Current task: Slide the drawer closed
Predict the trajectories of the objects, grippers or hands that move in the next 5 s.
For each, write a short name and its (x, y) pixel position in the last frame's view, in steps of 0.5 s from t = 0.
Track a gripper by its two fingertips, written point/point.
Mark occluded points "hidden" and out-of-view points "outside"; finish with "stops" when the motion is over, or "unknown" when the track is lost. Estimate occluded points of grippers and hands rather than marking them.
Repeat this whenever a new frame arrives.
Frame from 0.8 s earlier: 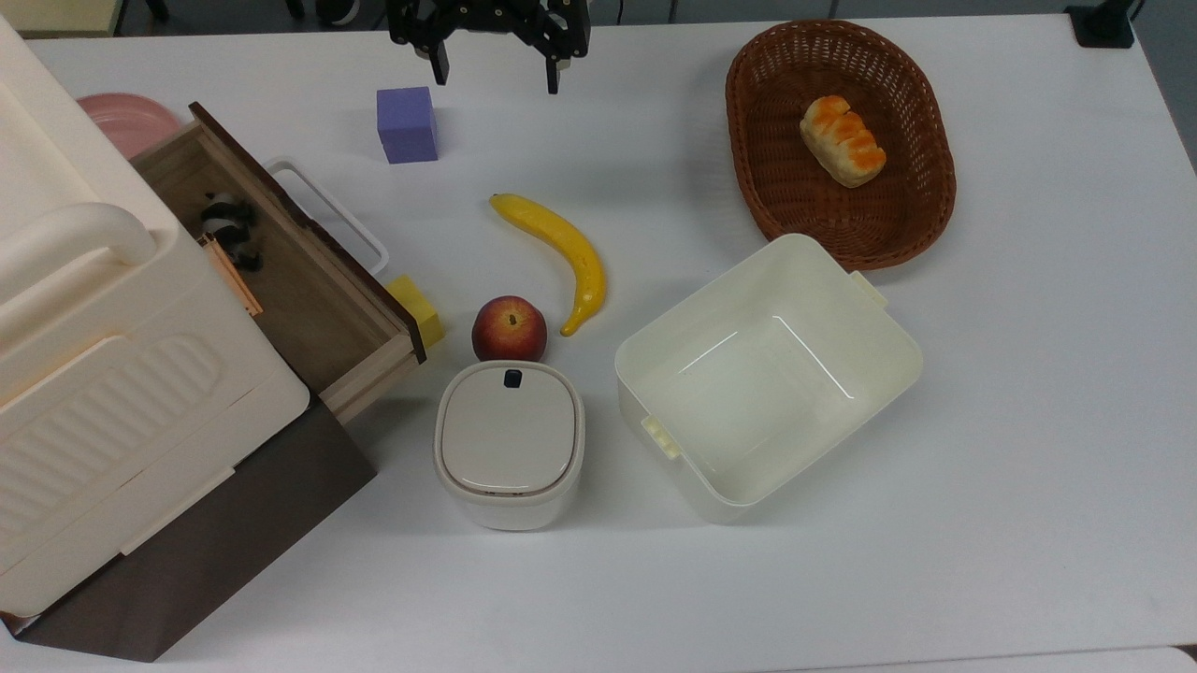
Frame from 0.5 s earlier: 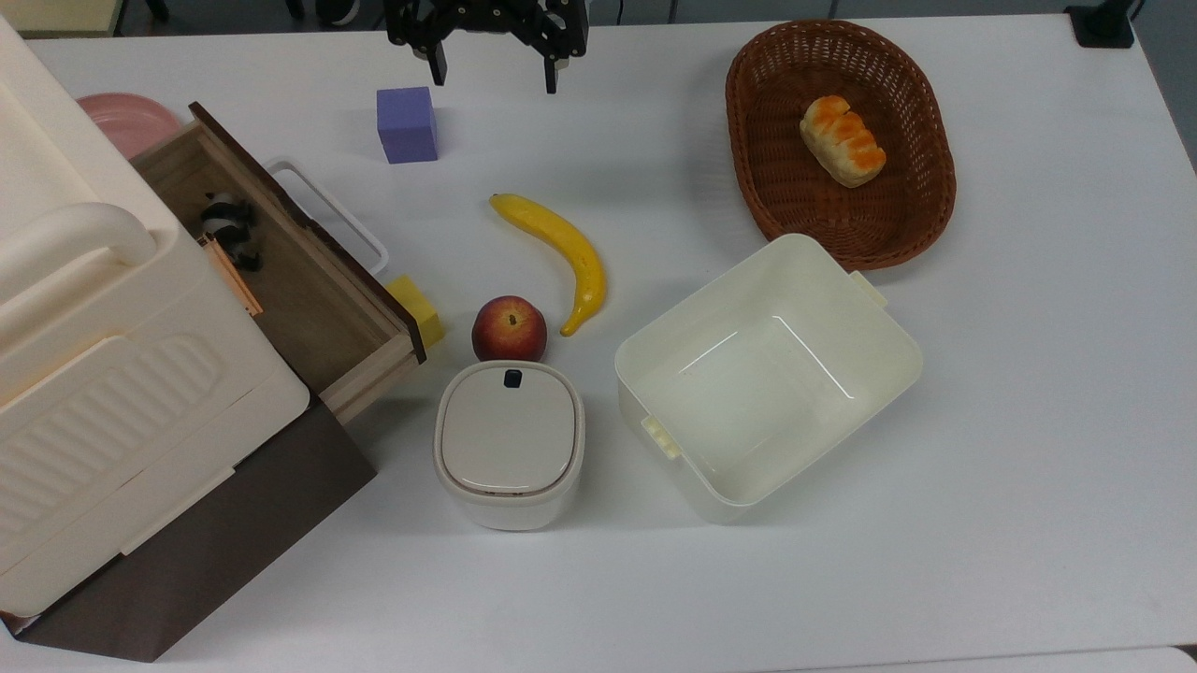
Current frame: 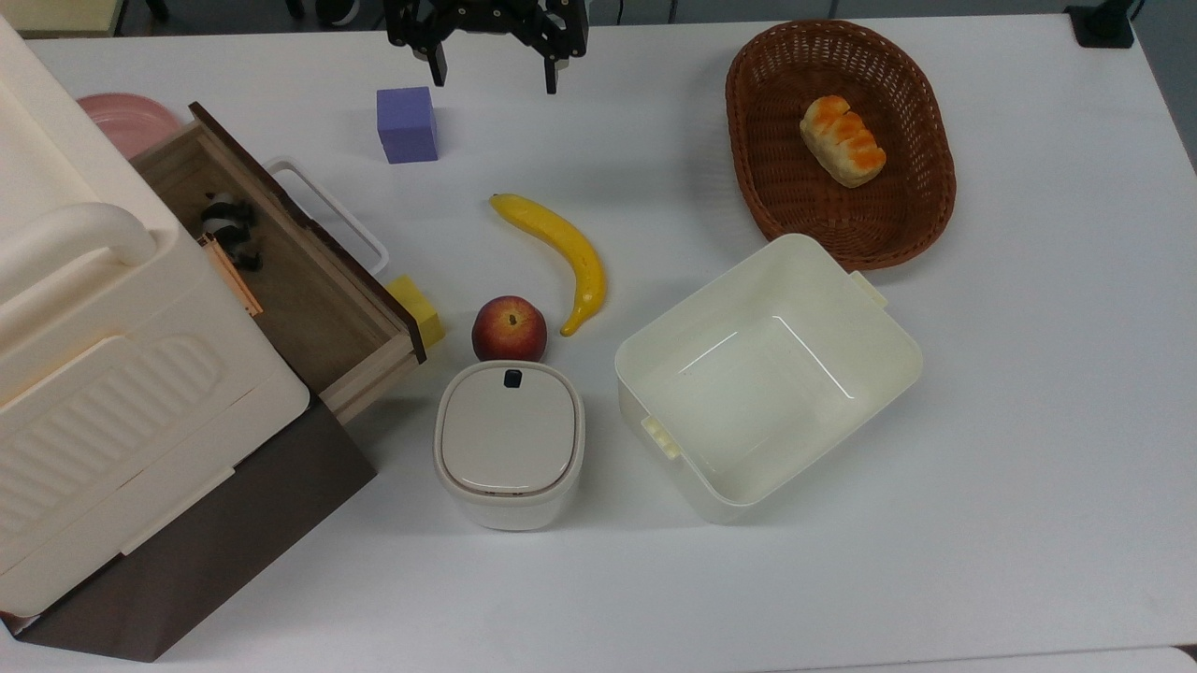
wooden drawer with white handle: (239, 295) (239, 295) (239, 295) (239, 295) (239, 295) (239, 295) (239, 295) (239, 295) (239, 295) (229, 304) (209, 320)
gripper: (445, 79)/(547, 87) (449, 83)/(552, 89) (450, 86)/(552, 92) (452, 95)/(552, 100) (415, 110)/(512, 114) (409, 124)/(452, 127) (425, 135)/(426, 136) (397, 201)/(398, 201) (380, 218)/(381, 218) (356, 220)/(358, 221) (316, 221)/(317, 221)

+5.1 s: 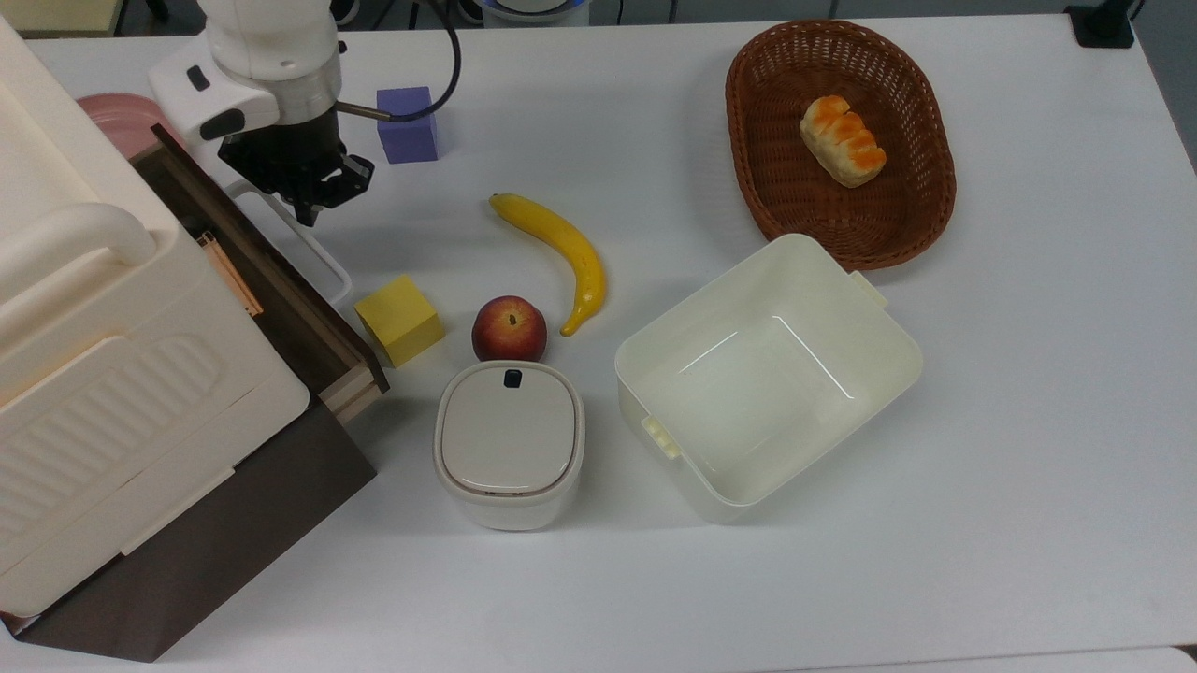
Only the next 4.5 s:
wooden drawer with white handle: (202, 325) (176, 345) (165, 354) (161, 357) (155, 363) stops
gripper: (307, 219)/(309, 219) (282, 239)/(283, 240) (268, 248)/(269, 248) (259, 245)/(260, 246) (249, 243)/(250, 243) (246, 247)/(247, 247) (309, 219)/(310, 219) (464, 182)/(466, 183) (495, 138)/(505, 138) (472, 108)/(557, 107)

